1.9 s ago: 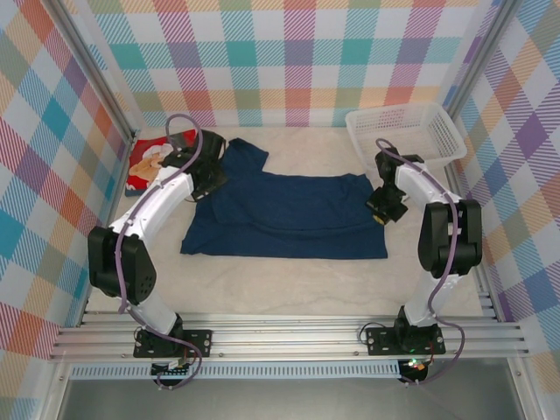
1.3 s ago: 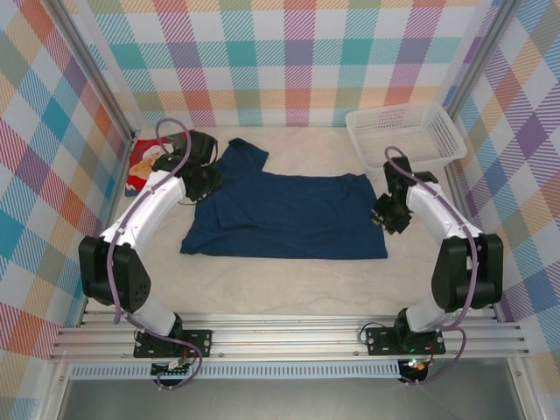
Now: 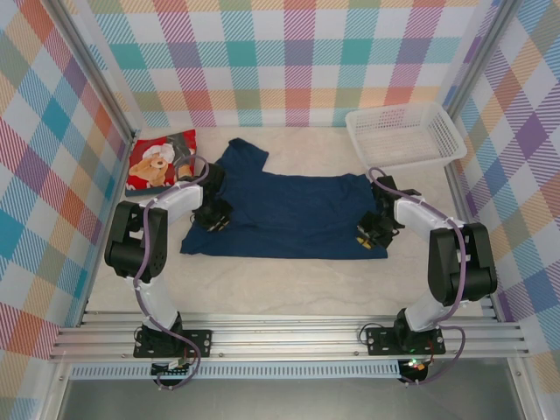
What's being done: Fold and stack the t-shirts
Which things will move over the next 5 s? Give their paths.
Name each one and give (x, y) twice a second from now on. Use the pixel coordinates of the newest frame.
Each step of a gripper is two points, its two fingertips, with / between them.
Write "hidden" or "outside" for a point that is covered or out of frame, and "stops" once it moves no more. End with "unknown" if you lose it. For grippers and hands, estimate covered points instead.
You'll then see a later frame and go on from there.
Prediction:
robot's left gripper: (221, 226)/(223, 225) (227, 211)/(227, 211) (252, 186)/(255, 184) (182, 218)/(195, 200) (172, 254)/(176, 236) (175, 241)/(176, 231) (181, 238)/(183, 227) (183, 244)/(186, 232) (185, 245)/(185, 245) (172, 243)/(172, 243) (159, 246)/(168, 234)
robot's right gripper: (362, 242)/(364, 244) (362, 242)/(364, 244) (363, 244)/(365, 246) (364, 241)/(371, 246) (365, 245)/(373, 253) (365, 242)/(370, 248) (364, 240)/(369, 245) (364, 241)/(369, 246) (365, 243)/(369, 247) (368, 246)/(368, 246) (370, 240)/(381, 249)

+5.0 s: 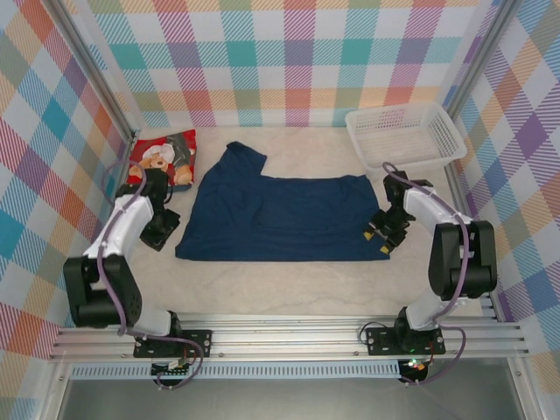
navy blue t-shirt: (275, 216) (275, 216) (275, 216) (275, 216) (275, 216) (274, 221) (275, 240) (278, 251) stops
robot's left gripper: (160, 246)/(169, 235) (178, 265)/(186, 254) (173, 255)/(179, 249) (175, 252)/(175, 251) (175, 253)/(175, 253) (172, 256)/(172, 256) (165, 277)/(165, 277) (160, 290)/(172, 276) (184, 212)/(195, 202) (209, 176)/(217, 169) (193, 213)/(205, 205)
robot's right gripper: (370, 239)/(381, 249) (369, 241)/(380, 250) (369, 244)/(380, 252) (378, 249)/(388, 257) (379, 251)/(388, 258) (383, 257)/(383, 257) (392, 276)/(392, 276) (390, 285)/(403, 295) (367, 238)/(375, 243) (365, 219)/(372, 225) (360, 221)/(367, 227)

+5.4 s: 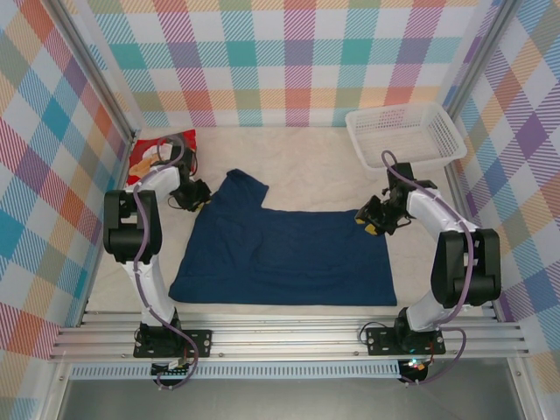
robot's left gripper: (201, 206)/(207, 203) (208, 205)/(208, 205) (230, 217)/(230, 217) (237, 232)/(241, 231) (228, 217)/(242, 211) (216, 225)/(218, 223) (189, 240)/(196, 231) (196, 252)/(201, 243) (194, 254)/(198, 247) (195, 249)/(195, 249) (186, 246)/(191, 237)
robot's right gripper: (359, 222)/(366, 229) (359, 224)/(366, 230) (358, 224)/(365, 230) (357, 225)/(364, 231) (351, 228)/(359, 234) (327, 224)/(335, 228) (295, 221)/(303, 225) (295, 221)/(304, 224) (295, 223)/(304, 226) (298, 225)/(306, 229) (320, 233)/(328, 237)

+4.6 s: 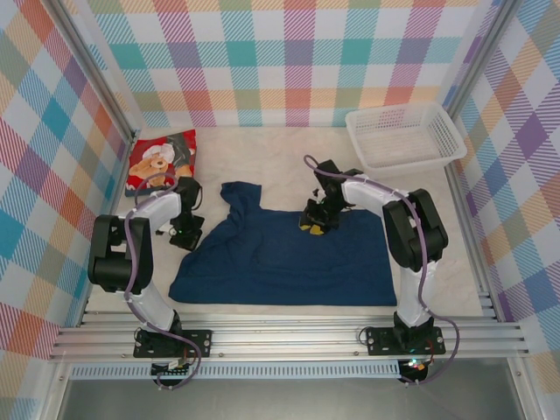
robot's left gripper: (193, 246)/(193, 246) (187, 243)/(191, 233) (209, 241)/(210, 233) (212, 244)/(213, 235) (206, 234)/(206, 233) (194, 230)/(194, 229) (182, 227)/(185, 221) (219, 178)/(224, 169) (231, 174)/(233, 171) (232, 170)/(232, 169) (239, 157)/(239, 156)
robot's right gripper: (304, 228)/(311, 231) (320, 233)/(328, 237) (320, 234)/(328, 238) (320, 235)/(328, 238) (328, 235)/(334, 238) stops

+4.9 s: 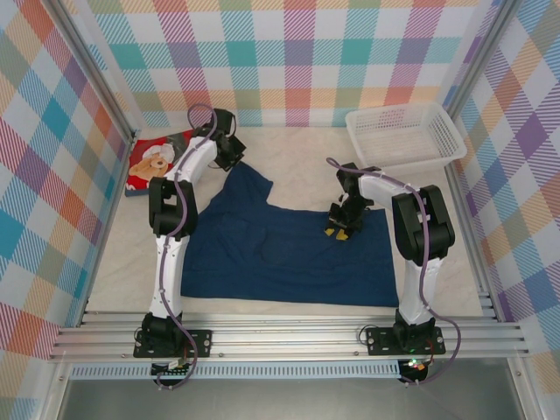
navy blue t-shirt: (279, 249) (280, 248) (280, 247) (280, 247) (280, 247) (280, 247) (280, 247) (280, 245) (279, 245) (284, 252) (285, 266)
robot's left gripper: (238, 159)/(238, 159) (247, 152)/(247, 152) (239, 159)/(249, 150) (232, 163)/(242, 154) (235, 166)/(247, 157) (238, 163)/(251, 154) (248, 161)/(248, 161) (245, 145)/(245, 145) (234, 147)/(234, 147) (209, 186)/(209, 186) (196, 225)/(196, 225)
robot's right gripper: (330, 235)/(337, 238) (329, 234)/(337, 238) (362, 210)/(372, 218) (383, 211)/(391, 219) (383, 211)/(388, 216) (385, 213)/(386, 214) (385, 214)/(386, 214) (386, 206)/(386, 206) (386, 208)/(386, 208) (390, 228)/(390, 228) (394, 254)/(394, 254)

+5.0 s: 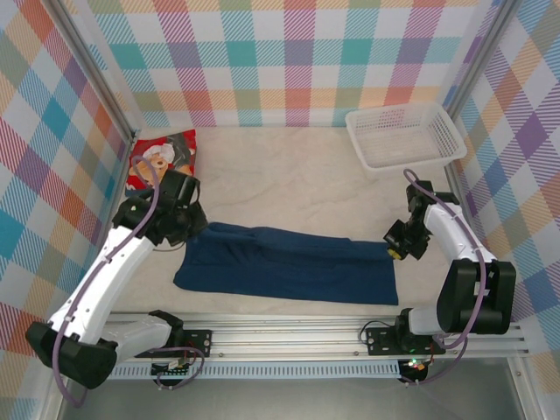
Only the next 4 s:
robot's left gripper: (196, 226)/(196, 226) (190, 263)/(190, 263) (189, 270)/(190, 270) (192, 271)/(192, 271) (193, 276)/(193, 276) (197, 279)/(197, 279) (198, 280)/(198, 280) (199, 270)/(213, 265) (218, 249)/(222, 247)
robot's right gripper: (394, 255)/(394, 255) (393, 267)/(393, 267) (396, 263)/(396, 263) (397, 238)/(397, 238) (396, 257)/(396, 257) (395, 265)/(395, 265) (393, 267)/(397, 270) (386, 251)/(389, 253) (374, 254)/(376, 256)

